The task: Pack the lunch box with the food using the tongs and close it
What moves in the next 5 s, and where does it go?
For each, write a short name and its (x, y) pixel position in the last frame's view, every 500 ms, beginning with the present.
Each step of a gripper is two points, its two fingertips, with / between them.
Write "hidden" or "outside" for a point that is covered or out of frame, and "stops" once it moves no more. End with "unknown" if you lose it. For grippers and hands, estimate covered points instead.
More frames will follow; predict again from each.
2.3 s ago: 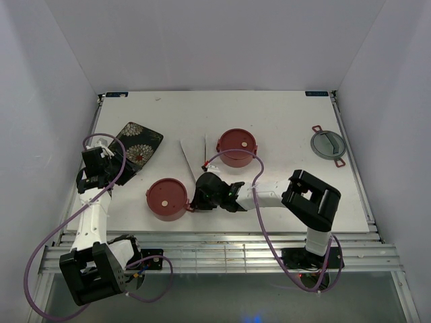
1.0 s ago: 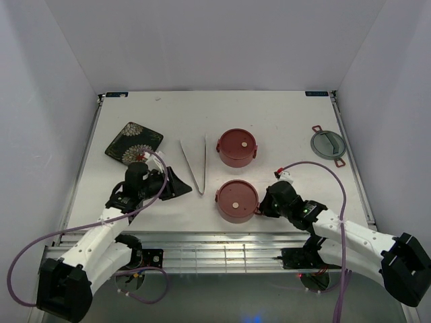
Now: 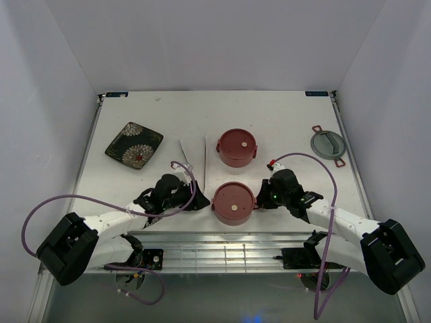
robot's left gripper: (202, 201)/(210, 202) (204, 205)/(212, 205) (203, 209)/(211, 209) (205, 208)/(212, 209) (204, 208)/(211, 208) (199, 206)/(207, 206) (200, 210)/(208, 211) (202, 212)/(209, 213) (204, 213)/(211, 214) (203, 211)/(211, 211) (202, 210)/(210, 210)

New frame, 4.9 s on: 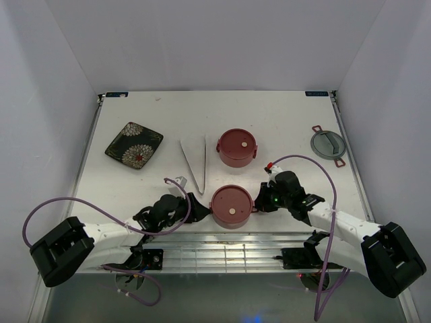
dark red round lunch container: (232, 207) (232, 206) (233, 208) (233, 210) (233, 213) (233, 213) (233, 213) (234, 213) (234, 213) (236, 199) (237, 173)
robot's left gripper: (202, 210)/(210, 210) (202, 209)/(210, 208) (192, 207)/(200, 205) (200, 206)/(208, 205) (204, 210)/(210, 210) (202, 216)/(207, 214) (202, 218)/(208, 216) (209, 213)/(210, 213) (209, 214)/(210, 213) (212, 200)/(213, 200) (212, 168)/(213, 168)
robot's right gripper: (253, 205)/(254, 204) (254, 205)/(254, 205) (254, 207)/(254, 206) (253, 207)/(254, 207) (253, 207)/(254, 207) (253, 207)/(254, 207) (253, 208)/(254, 208) (254, 208)/(255, 208) (255, 207)/(255, 207) (256, 193)/(256, 193) (255, 172)/(256, 172)

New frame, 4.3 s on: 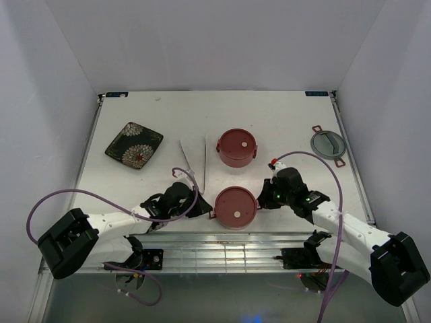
dark red round lunch container: (236, 208) (237, 182) (238, 155) (239, 139) (238, 138) (238, 139) (237, 139) (238, 142) (239, 149) stops
robot's left gripper: (211, 208)/(212, 208) (211, 182)/(212, 182) (218, 137)/(219, 136) (220, 126)/(221, 125) (220, 129)/(221, 129) (219, 127)/(222, 126) (219, 125)/(223, 124) (220, 128)/(223, 127) (223, 136)/(227, 134) stops
robot's right gripper: (256, 201)/(256, 201) (255, 180)/(255, 180) (256, 154)/(257, 154) (257, 145)/(257, 146) (257, 145)/(258, 146) (254, 145)/(259, 147) (255, 145)/(257, 146) (257, 139)/(260, 140) (256, 132)/(260, 133) (259, 137)/(266, 139) (256, 142)/(260, 143)

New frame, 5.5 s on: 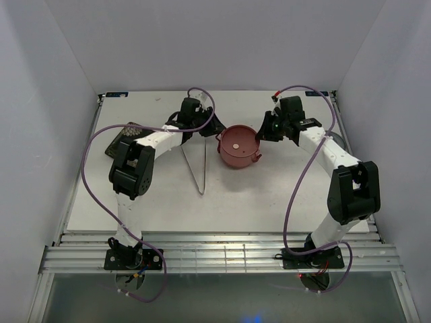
robot's left gripper: (222, 131)/(227, 129) (210, 126)/(217, 122) (208, 115)/(215, 112) (219, 121)/(226, 120) (232, 128)/(238, 129) (231, 130)/(237, 131) (231, 131)/(237, 132) (231, 131)/(237, 132) (229, 131)/(236, 131) (228, 128)/(235, 128) (225, 128)/(233, 129)
robot's right gripper: (256, 137)/(257, 137) (256, 130)/(257, 130) (252, 128)/(256, 128) (258, 128)/(267, 129) (257, 152)/(263, 154) (257, 151)/(261, 152) (258, 146)/(259, 146) (258, 145)/(259, 145) (258, 142)/(260, 143) (258, 141)/(263, 142) (266, 135)/(273, 137)

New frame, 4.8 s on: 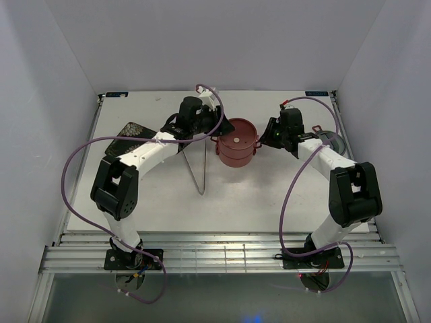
robot's left gripper: (227, 128)/(234, 128) (225, 126)/(232, 127) (226, 133)/(233, 134) (228, 132)/(235, 133) (228, 131)/(235, 132) (224, 128)/(231, 130) (217, 128)/(225, 129) (217, 126)/(225, 128) (218, 126)/(226, 127) (221, 128)/(229, 129) (222, 128)/(229, 130)
robot's right gripper: (261, 139)/(266, 141) (274, 131)/(280, 133) (266, 142)/(270, 144) (264, 142)/(266, 142) (264, 137)/(264, 137) (263, 136)/(268, 138) (260, 140)/(264, 141) (261, 142)/(261, 142) (261, 139)/(261, 139) (260, 140)/(262, 140) (260, 143)/(261, 144)

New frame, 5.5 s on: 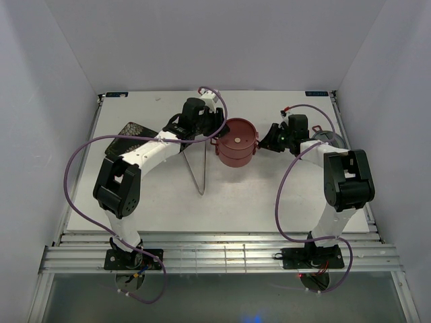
robot's left gripper: (222, 128)/(230, 130) (213, 118)/(213, 118) (208, 133)/(208, 133) (212, 141)/(212, 141) (215, 147)/(215, 147) (216, 147)/(216, 147) (217, 146)/(217, 146) (212, 145)/(212, 145) (209, 131)/(209, 131) (220, 142)/(220, 142) (208, 132)/(208, 132)
robot's right gripper: (259, 144)/(261, 145) (267, 140)/(267, 140) (266, 141)/(266, 141) (265, 142)/(265, 142) (261, 147)/(261, 147) (260, 149)/(260, 149) (259, 149)/(259, 149) (261, 149)/(261, 149) (266, 142)/(266, 142) (257, 143)/(257, 143) (265, 143)/(265, 143)

